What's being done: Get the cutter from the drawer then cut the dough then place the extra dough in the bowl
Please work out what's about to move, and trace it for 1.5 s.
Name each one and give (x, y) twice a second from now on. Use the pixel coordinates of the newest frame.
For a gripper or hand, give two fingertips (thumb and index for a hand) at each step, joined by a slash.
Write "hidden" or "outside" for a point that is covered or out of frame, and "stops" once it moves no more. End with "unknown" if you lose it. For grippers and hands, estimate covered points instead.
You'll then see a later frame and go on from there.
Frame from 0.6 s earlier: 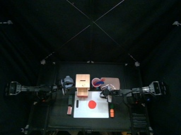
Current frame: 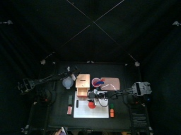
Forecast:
wooden drawer with red front: (83, 92) (83, 92) (83, 90) (83, 86)
left gripper: (79, 73)/(78, 73) (84, 72)/(83, 73) (84, 74)/(83, 74) (85, 74)/(83, 75)
right gripper: (87, 101)/(88, 100) (82, 106)/(83, 105) (80, 99)/(80, 98) (79, 94)/(79, 93)
human hand: (61, 134)/(62, 129) (62, 130)/(63, 125) (63, 132)/(64, 127) (63, 132)/(65, 127)

